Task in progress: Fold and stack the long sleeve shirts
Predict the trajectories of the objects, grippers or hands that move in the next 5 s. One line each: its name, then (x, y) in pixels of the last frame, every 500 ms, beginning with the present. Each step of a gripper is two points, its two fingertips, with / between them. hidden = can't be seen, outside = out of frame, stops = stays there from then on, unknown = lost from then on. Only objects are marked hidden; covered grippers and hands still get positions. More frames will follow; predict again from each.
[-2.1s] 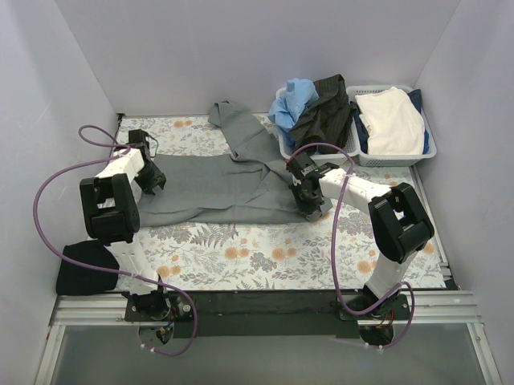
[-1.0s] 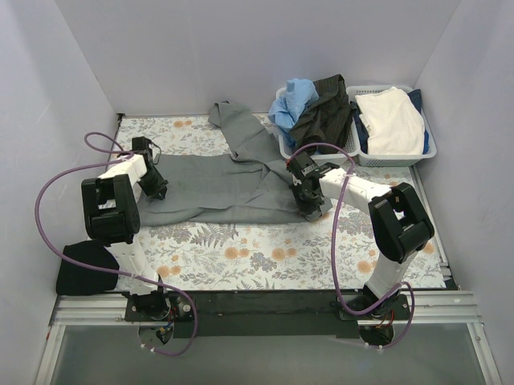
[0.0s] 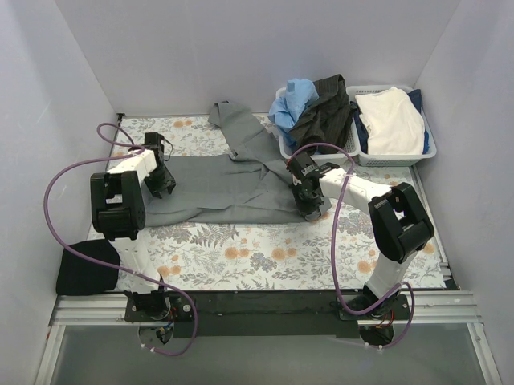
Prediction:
grey long sleeve shirt: (233, 180) (233, 181) (232, 181) (232, 182) (231, 183) (231, 186) (230, 187) (230, 187) (230, 187) (230, 190) (230, 198)
robot's left gripper: (160, 197)/(169, 192) (164, 195)/(165, 194) (160, 199)/(164, 197) (161, 200)/(163, 199) (158, 198)/(159, 197) (152, 200)/(157, 198) (157, 205)/(166, 199) (158, 205)/(163, 202) (158, 206)/(160, 205) (152, 202)/(153, 201) (150, 223)/(152, 222)
robot's right gripper: (304, 214)/(304, 214) (303, 214)/(303, 214) (304, 215)/(304, 215) (304, 214)/(304, 214) (304, 214)/(304, 214) (309, 215)/(309, 215) (309, 215)/(309, 215) (309, 216)/(309, 216) (309, 216)/(309, 216) (311, 217)/(311, 217) (316, 222)/(316, 222)

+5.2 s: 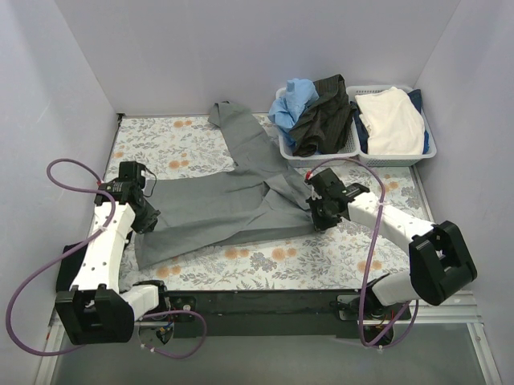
grey long sleeve shirt: (230, 201) (236, 208) (241, 213) (244, 217) (248, 220) (248, 220) (246, 207) (243, 191) stops
robot's left gripper: (150, 229)/(151, 228) (163, 249)/(164, 248) (163, 242)/(164, 241) (164, 236)/(166, 234) (160, 235)/(173, 221) (168, 225)/(181, 212) (170, 211)/(182, 199) (170, 182)/(182, 171) stops
robot's right gripper: (317, 228)/(317, 228) (327, 250)/(327, 250) (331, 231)/(331, 231) (331, 259)/(344, 256) (319, 248)/(336, 246) (308, 239)/(321, 236) (302, 209)/(302, 209) (299, 168)/(299, 168) (296, 205)/(296, 205) (308, 217)/(328, 212) (325, 222)/(339, 222)

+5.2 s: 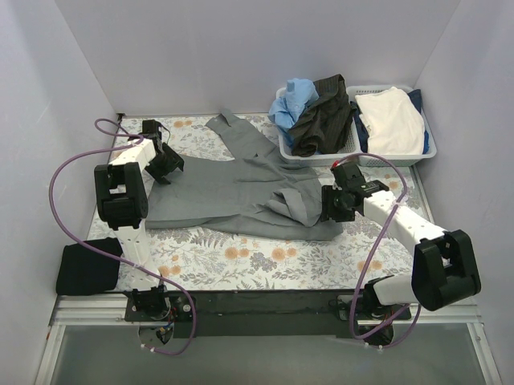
robot's left gripper: (169, 183)/(181, 171) (169, 183)/(181, 171) (169, 183)/(181, 171) (169, 183)/(181, 171) (169, 183)/(181, 171) (169, 183)/(181, 172) (169, 183)/(180, 171) (167, 186)/(180, 174) (157, 221)/(172, 207) (151, 237)/(163, 224) (153, 229)/(154, 228)
robot's right gripper: (322, 219)/(335, 220) (321, 225)/(323, 225) (324, 228)/(324, 228) (332, 249)/(332, 249) (328, 240)/(341, 242) (323, 236)/(327, 237) (331, 239)/(331, 239) (331, 251)/(331, 251) stops

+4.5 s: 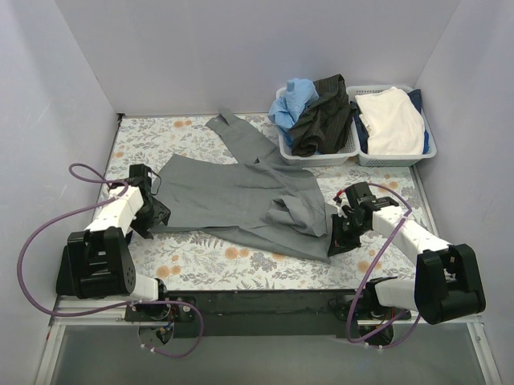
grey long sleeve shirt: (243, 193) (243, 194) (244, 195) (244, 195) (246, 198) (247, 199) stops
robot's left gripper: (152, 237)/(164, 224) (153, 229)/(155, 227) (153, 231)/(154, 230) (158, 237)/(159, 236) (151, 239)/(152, 238) (145, 246)/(150, 234) (152, 217)/(156, 208) (184, 235)/(189, 227) (184, 249)/(188, 240) (173, 216)/(183, 198) (177, 215)/(190, 196)
robot's right gripper: (329, 253)/(329, 253) (329, 251)/(329, 251) (322, 249)/(336, 251) (325, 261)/(329, 262) (340, 252)/(340, 252) (342, 250)/(351, 253) (337, 231)/(343, 232) (327, 248)/(330, 248) (336, 253)/(342, 255) (311, 197)/(332, 200) (292, 212)/(292, 212)

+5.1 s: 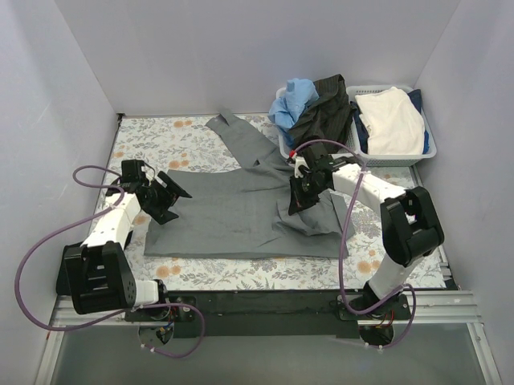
robot's left gripper: (178, 215)/(191, 196) (199, 201)/(213, 185) (252, 215)/(270, 206) (283, 219)/(298, 216) (293, 230)/(297, 230) (286, 218)/(288, 218) (256, 159)/(258, 158) (261, 118)/(265, 117) (185, 183)/(201, 176) (183, 244)/(196, 237) (178, 236)/(187, 227)
robot's right gripper: (290, 212)/(290, 212) (302, 233)/(302, 233) (319, 268)/(319, 268) (321, 267)/(321, 267) (325, 274)/(325, 274) (327, 276)/(327, 276) (318, 239)/(318, 239) (317, 199)/(317, 199) (311, 209)/(311, 209) (308, 213)/(308, 213) (306, 217)/(306, 217)

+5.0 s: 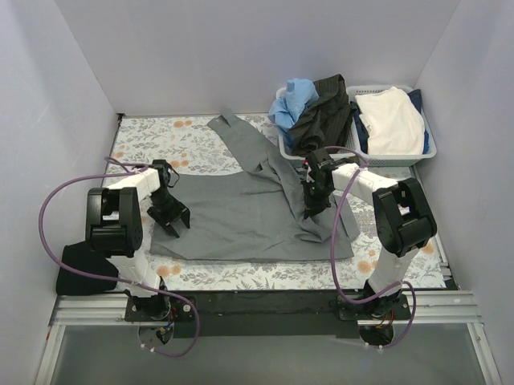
robot's left gripper: (178, 236)/(187, 227) (171, 208)/(177, 203) (156, 228)/(164, 221) (153, 234)/(154, 233) (144, 232)/(152, 218) (179, 188)/(191, 172) (200, 183)/(214, 170) (200, 181)/(215, 168) (207, 184)/(221, 172) (244, 199)/(262, 194) (269, 210)/(288, 212)
robot's right gripper: (306, 217)/(306, 217) (299, 210)/(299, 210) (298, 210)/(298, 210) (297, 210)/(297, 210) (298, 210)/(298, 210) (301, 223)/(315, 221) (295, 183)/(305, 182) (283, 183)/(283, 183) (245, 233)/(251, 225) (278, 205)/(293, 198) (314, 210)/(330, 209)

